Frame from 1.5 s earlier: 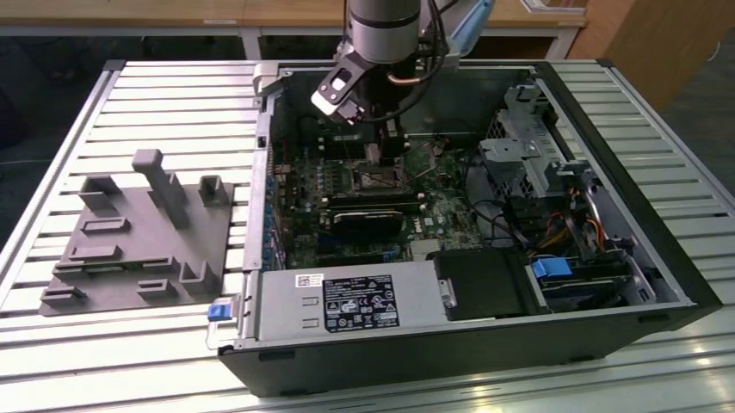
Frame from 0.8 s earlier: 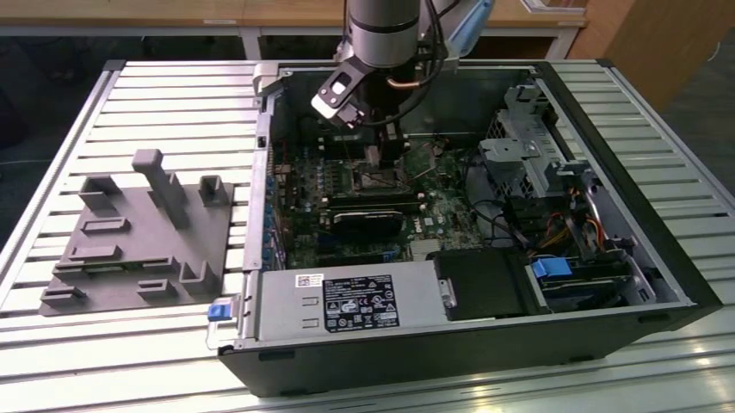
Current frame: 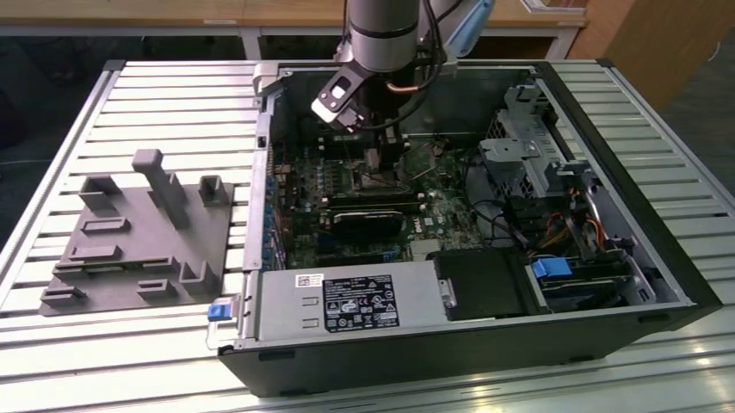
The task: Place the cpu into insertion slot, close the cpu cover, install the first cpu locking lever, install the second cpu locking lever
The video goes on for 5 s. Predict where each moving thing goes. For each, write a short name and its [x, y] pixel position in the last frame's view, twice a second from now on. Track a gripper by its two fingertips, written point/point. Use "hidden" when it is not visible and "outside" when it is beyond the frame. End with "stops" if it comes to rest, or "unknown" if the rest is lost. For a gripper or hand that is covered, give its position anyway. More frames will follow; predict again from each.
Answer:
silver CPU chip: [379, 158] [378, 161] [377, 164] [377, 168] stops
gripper: [385, 178]/[381, 158] [384, 180]/[380, 160] [383, 184]/[379, 164] [382, 186]/[378, 166] [381, 187]/[377, 167] [381, 189]/[377, 170] stops

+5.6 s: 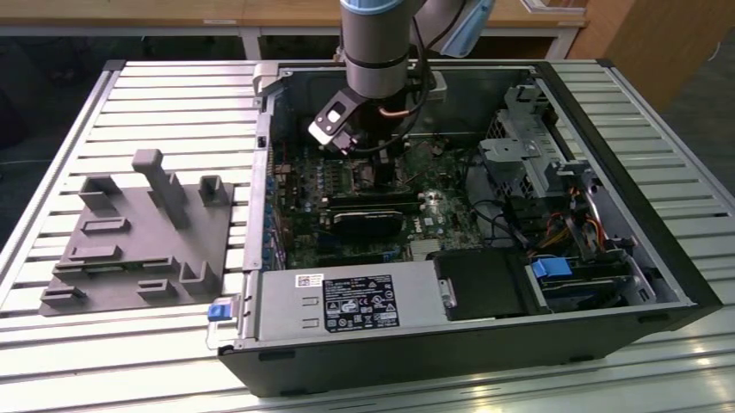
gripper: [380, 195]/[376, 172] [380, 194]/[376, 171] [380, 193]/[375, 170] [380, 191]/[376, 168] [380, 189]/[376, 167] [380, 188]/[377, 173] [380, 183]/[379, 177] [380, 179]/[380, 178] stops

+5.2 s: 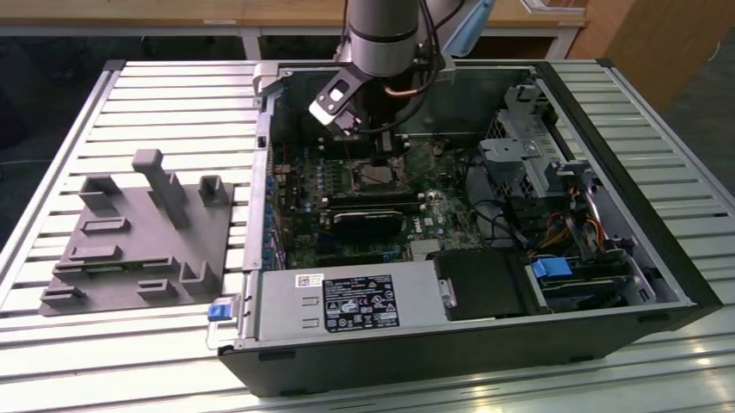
gripper: [379, 173]/[379, 173] [379, 167]/[379, 167] [380, 159]/[380, 158] [380, 156]/[380, 155] [381, 159]/[380, 158] [384, 159]/[384, 159] [392, 159]/[392, 158] [396, 158]/[396, 158] [398, 158]/[398, 158] [404, 158]/[404, 157] [412, 157]/[412, 157]

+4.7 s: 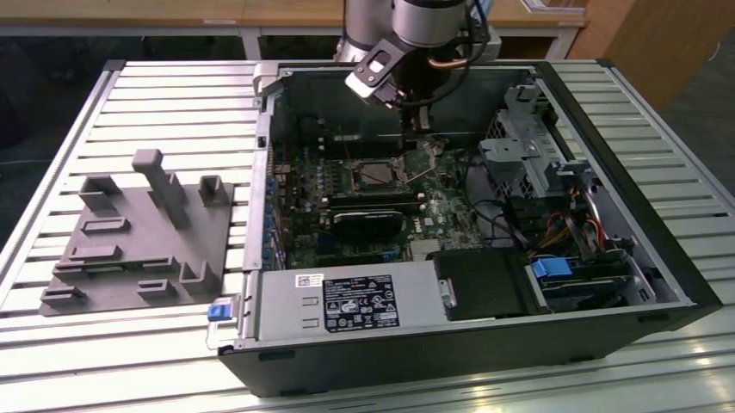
gripper: [407, 157]/[407, 157] [415, 157]/[415, 156] [419, 156]/[419, 155] [423, 155]/[422, 155] [427, 156]/[426, 155] [429, 156]/[429, 156] [433, 156]/[433, 155] [436, 156]/[436, 155] [439, 156]/[438, 156] stops

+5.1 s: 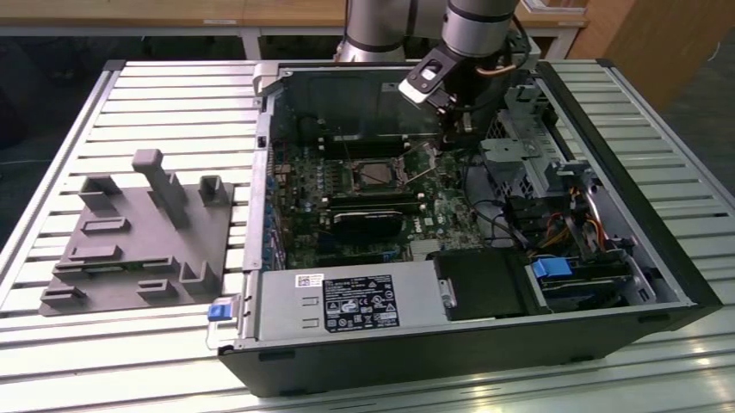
metal CPU socket cover: [418, 163] [418, 163] [418, 163] [417, 163] [416, 162] [415, 161] [412, 160] [408, 159] [403, 158] [398, 159] [393, 161]
gripper: [443, 157]/[443, 156] [443, 158]/[443, 158] [443, 160]/[442, 160] [441, 160]/[441, 160] [437, 161]/[437, 160] [433, 161]/[433, 160] [429, 161]/[429, 161] [424, 161]/[423, 161] [418, 162]/[418, 161] [414, 162]/[413, 162] [409, 163]/[409, 163]

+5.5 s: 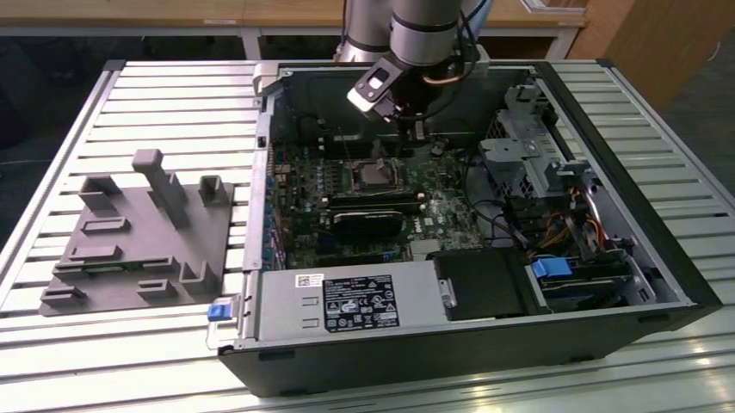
metal CPU socket cover: [388, 162] [385, 165] [382, 168] [380, 170] stops
gripper: [404, 163]/[404, 163] [400, 164]/[400, 164] [396, 165]/[396, 165] [392, 167]/[392, 166] [390, 169]/[390, 168] [383, 170]/[383, 170] [377, 172]/[377, 172] [373, 174]/[373, 174] [368, 176]/[368, 176] stops

